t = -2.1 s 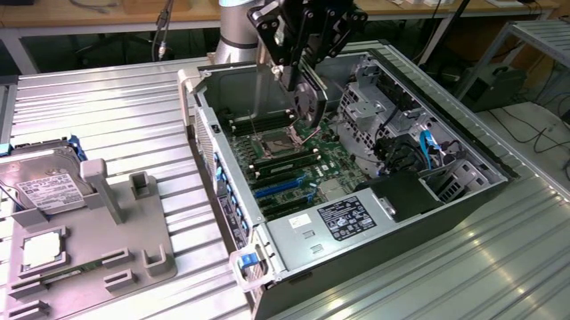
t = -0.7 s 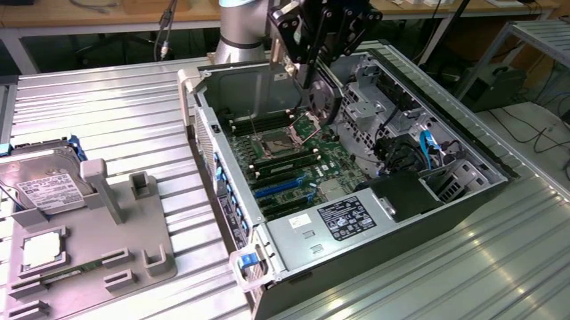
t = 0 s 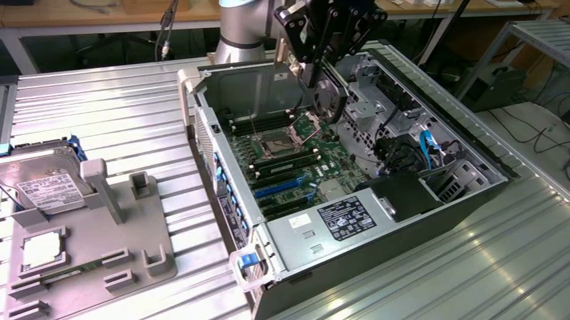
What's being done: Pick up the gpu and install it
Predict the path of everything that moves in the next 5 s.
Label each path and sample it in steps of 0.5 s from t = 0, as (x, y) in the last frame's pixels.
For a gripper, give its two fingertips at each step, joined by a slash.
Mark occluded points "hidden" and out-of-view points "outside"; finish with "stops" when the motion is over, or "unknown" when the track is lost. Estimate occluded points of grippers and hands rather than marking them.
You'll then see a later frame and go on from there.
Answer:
graphics card with black fan: (316, 81) (320, 80) (324, 79) (330, 78) (334, 77) (338, 76) (343, 76) (347, 74) (352, 73) stops
gripper: (322, 81)/(310, 84) (326, 81)/(314, 83) (330, 80)/(318, 82) (335, 79)/(323, 82) (340, 79)/(328, 81) (344, 78)/(333, 80) (349, 77)/(338, 79) (353, 77)/(342, 79) (358, 76)/(348, 78) stops

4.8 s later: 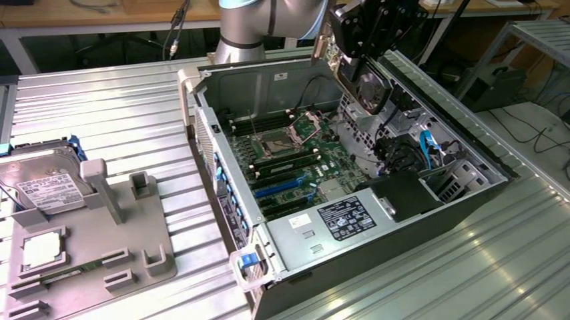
graphics card with black fan: (356, 73) (356, 73) (356, 73) (355, 72) (353, 71) (351, 70) (349, 70) (347, 69) (345, 69) stops

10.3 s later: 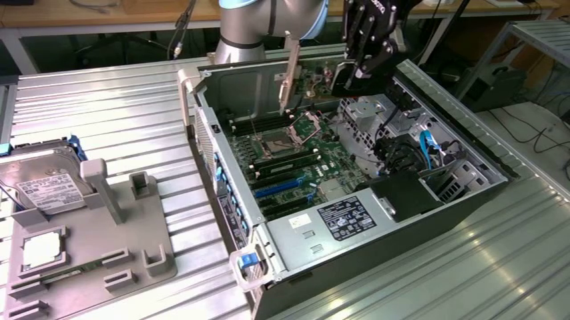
graphics card with black fan: (338, 78) (335, 84) (332, 90) (329, 98) (323, 111) (318, 118) (316, 120) (315, 122) (313, 124) stops
gripper: (348, 78)/(353, 87) (344, 81)/(350, 89) (342, 85)/(347, 94) (339, 93)/(345, 101) (333, 108)/(338, 117) (328, 114)/(333, 122) (326, 116)/(331, 124) (325, 118)/(329, 127) (324, 119)/(328, 128) (322, 121)/(326, 129) (320, 123)/(325, 131)

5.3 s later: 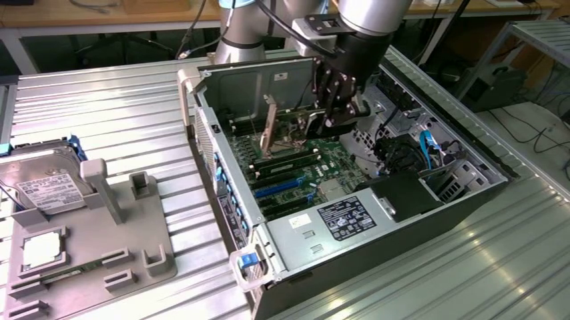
graphics card with black fan: (309, 127) (305, 130) (302, 133) (299, 136) (297, 138) (296, 141) (293, 143) (291, 146) (289, 149) stops
gripper: (319, 123)/(324, 131) (314, 125)/(319, 133) (311, 130)/(315, 138) (309, 133)/(314, 141) (309, 134)/(314, 143) (307, 137)/(312, 145) (304, 139)/(309, 147) (302, 143)/(307, 151) (299, 147)/(303, 155) stops

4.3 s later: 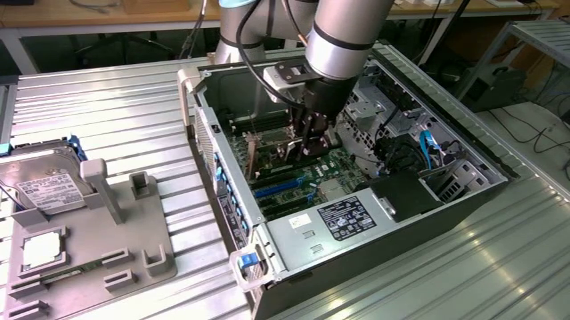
graphics card with black fan: (288, 150) (287, 151) (286, 153) (285, 156) (284, 158) (284, 160) (285, 163) (284, 165) (282, 167) stops
gripper: (298, 149)/(302, 157) (297, 150)/(301, 159) (296, 152)/(301, 160) (294, 153)/(299, 161) (295, 155)/(300, 164) (295, 157)/(299, 165) (295, 160)/(300, 168) (294, 162)/(298, 170) (292, 163)/(297, 171) stops

